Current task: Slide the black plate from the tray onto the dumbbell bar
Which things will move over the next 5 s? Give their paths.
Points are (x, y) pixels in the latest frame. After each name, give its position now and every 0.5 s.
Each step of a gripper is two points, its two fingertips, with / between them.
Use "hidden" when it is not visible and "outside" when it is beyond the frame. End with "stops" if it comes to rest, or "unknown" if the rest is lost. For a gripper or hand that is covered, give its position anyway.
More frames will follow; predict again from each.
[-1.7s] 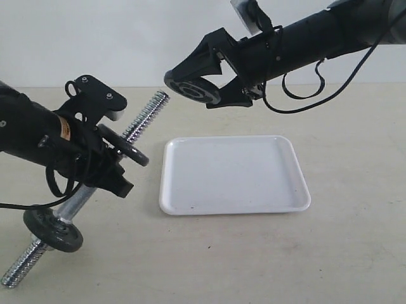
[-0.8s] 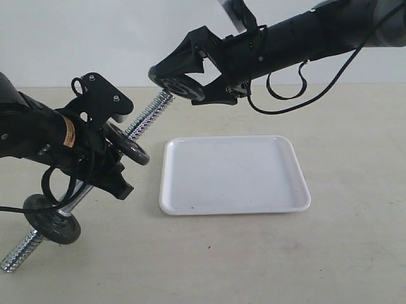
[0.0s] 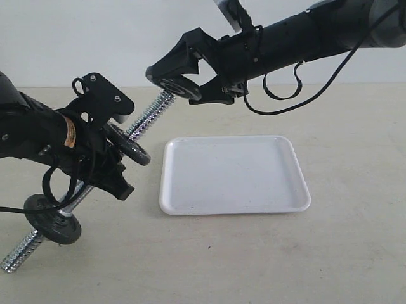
black weight plate: (174, 84) (171, 87) (169, 88) (163, 90) (160, 94) (160, 96) (157, 102) (156, 105) (153, 115) (143, 131) (133, 147)
chrome dumbbell bar with weights: (89, 182) (89, 180) (90, 178) (86, 181) (83, 184) (84, 185) (86, 183) (87, 182) (87, 185) (87, 191) (86, 196)
robot's left gripper: (107, 158)/(118, 169) (108, 158)/(119, 169) (109, 152)/(119, 163) (103, 159)/(114, 170) (102, 160)/(113, 170) (103, 162)/(113, 173) (103, 161)/(113, 172) (104, 161)/(114, 172) (107, 160)/(117, 171) (102, 169)/(112, 180) (104, 171)/(114, 182)
robot's right gripper: (152, 77)/(185, 99) (147, 80)/(180, 101) (147, 82)/(181, 104) (135, 88)/(171, 107) (134, 89)/(171, 108) (134, 93)/(169, 112) (132, 99)/(166, 119) (132, 102)/(165, 119) (130, 105)/(170, 119) (183, 66)/(218, 83) (270, 27)/(294, 55)

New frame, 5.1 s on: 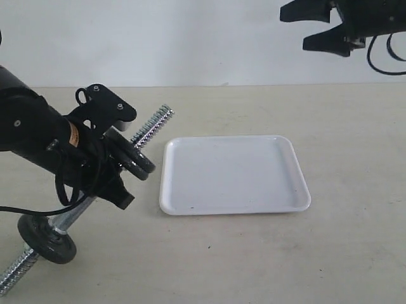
black weight plate: (131, 150) (151, 143) (139, 131) (137, 129) (140, 131) (148, 126) (164, 111) (167, 108) stops
chrome dumbbell bar with weights: (86, 198) (114, 195) (117, 187) (120, 182) (125, 179) (134, 168) (152, 146) (155, 141) stops
robot's left gripper: (106, 173)/(116, 183) (127, 180)/(139, 186) (127, 160)/(140, 160) (131, 165)/(144, 162) (136, 157)/(148, 154) (135, 150)/(150, 147) (132, 60)/(147, 54) (134, 52)/(149, 47) outside outside outside
robot's right gripper: (278, 15)/(301, 42) outside outside outside outside outside outside outside outside outside outside

